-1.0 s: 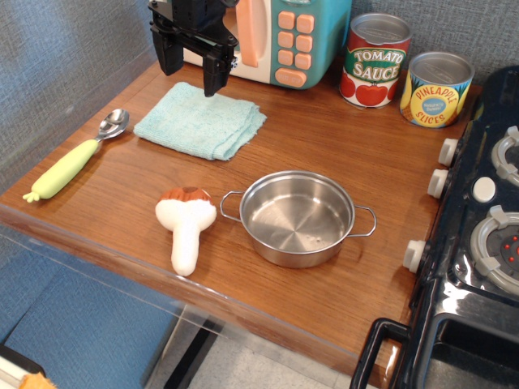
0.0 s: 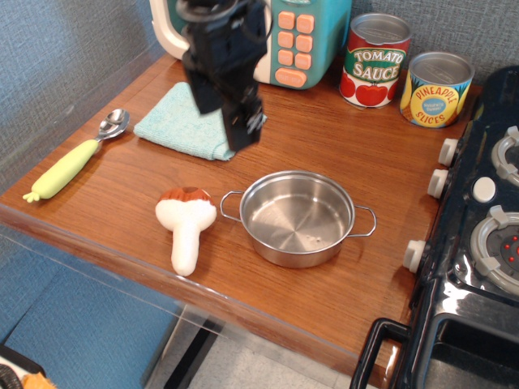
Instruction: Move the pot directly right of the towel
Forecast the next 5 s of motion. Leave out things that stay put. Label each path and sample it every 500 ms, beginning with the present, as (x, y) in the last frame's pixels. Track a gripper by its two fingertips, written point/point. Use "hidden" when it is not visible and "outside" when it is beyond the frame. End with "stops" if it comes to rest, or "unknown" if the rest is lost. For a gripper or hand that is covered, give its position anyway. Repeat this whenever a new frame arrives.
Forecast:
silver metal pot: (298, 219) (298, 219) (298, 219) (296, 217) (295, 216) (289, 210) (280, 210) (318, 142) (321, 139) (318, 136) (318, 135)
white and brown toy mushroom: (186, 224) (186, 224) (186, 224) (186, 224) (186, 224) (180, 224) (171, 224) stops
black robot gripper: (208, 111)/(239, 150) (239, 191)/(264, 243) (254, 224)/(276, 280) (270, 233)/(290, 279) (286, 242)/(304, 278) (292, 236)/(303, 264) (290, 228)/(300, 255) (345, 157)/(357, 176) (348, 157)/(359, 170) (337, 160)/(356, 174) (335, 125)/(383, 147)

